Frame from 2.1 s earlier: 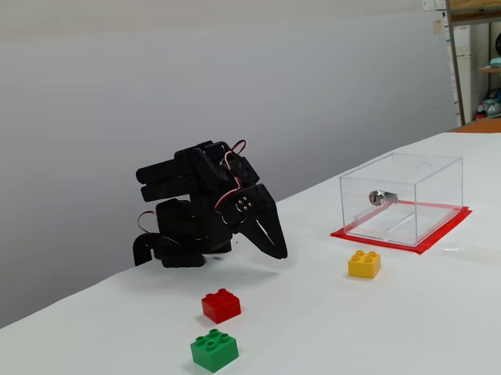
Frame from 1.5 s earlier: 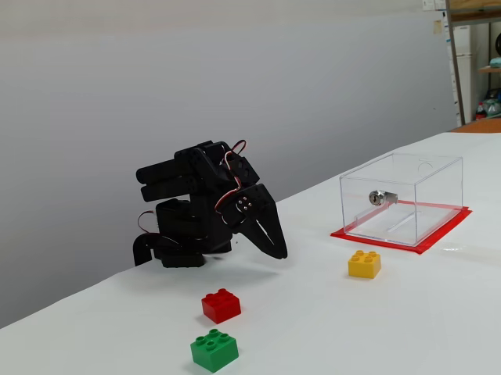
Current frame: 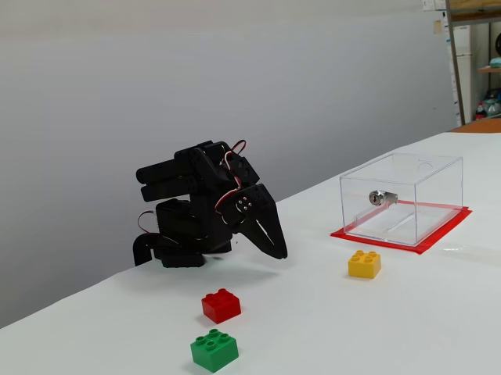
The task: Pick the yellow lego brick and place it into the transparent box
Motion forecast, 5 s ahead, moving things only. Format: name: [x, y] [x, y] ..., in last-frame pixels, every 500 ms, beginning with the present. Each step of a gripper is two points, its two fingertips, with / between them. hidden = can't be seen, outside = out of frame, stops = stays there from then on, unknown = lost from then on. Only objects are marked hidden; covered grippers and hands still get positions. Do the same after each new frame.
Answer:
gripper: [281, 261]/[281, 261] [281, 261]/[281, 261] [286, 236]/[286, 236] [283, 203]/[268, 210] [302, 170]/[283, 177] [329, 181]/[318, 190] [329, 197]/[309, 212] [346, 220]/[329, 237] [357, 234]/[344, 253] [367, 244]/[355, 263] [367, 250]/[356, 270]

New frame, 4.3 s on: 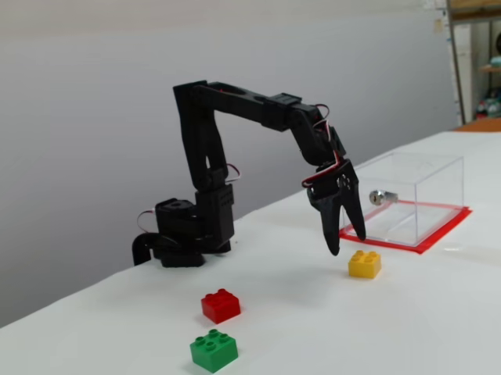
yellow lego brick: [365, 264] [365, 264] [365, 264] [365, 264] [365, 264] [365, 264] [365, 264] [380, 216] [380, 145] [393, 118] [406, 91]
gripper: [360, 241]/[347, 260] [367, 249]/[356, 269] [364, 256]/[353, 277] [364, 257]/[353, 277] [364, 259]/[358, 270] [361, 261]/[355, 273] [361, 261]/[357, 268] [376, 219]/[373, 225] [377, 151]/[374, 155] [394, 81]/[395, 82] [398, 95]/[404, 96]

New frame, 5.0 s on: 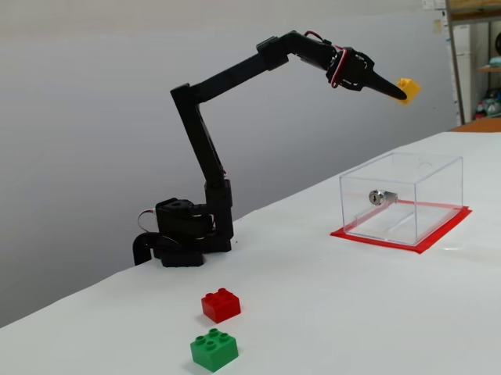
yellow lego brick: [406, 91] [404, 112] [401, 133] [399, 145] [400, 189] [401, 215] stops
gripper: [398, 95]/[404, 96] [388, 122]/[395, 123] [393, 143]/[399, 145] [390, 146]/[397, 148] [390, 145]/[406, 151] [391, 145]/[406, 151] [395, 134]/[395, 134] [384, 109]/[384, 109] [335, 137]/[335, 137] [309, 191]/[309, 191] [295, 227]/[295, 227]

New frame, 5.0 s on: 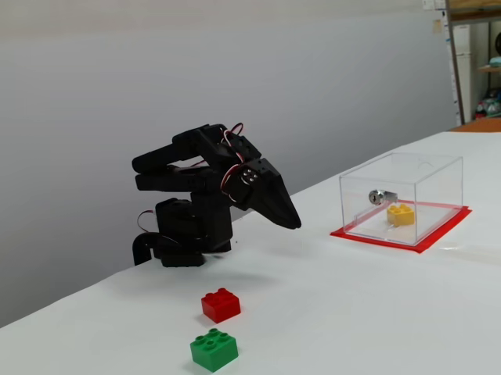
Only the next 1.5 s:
gripper: [295, 227]/[295, 227] [293, 249]/[293, 249] [290, 259]/[290, 259] [290, 259]/[290, 259]

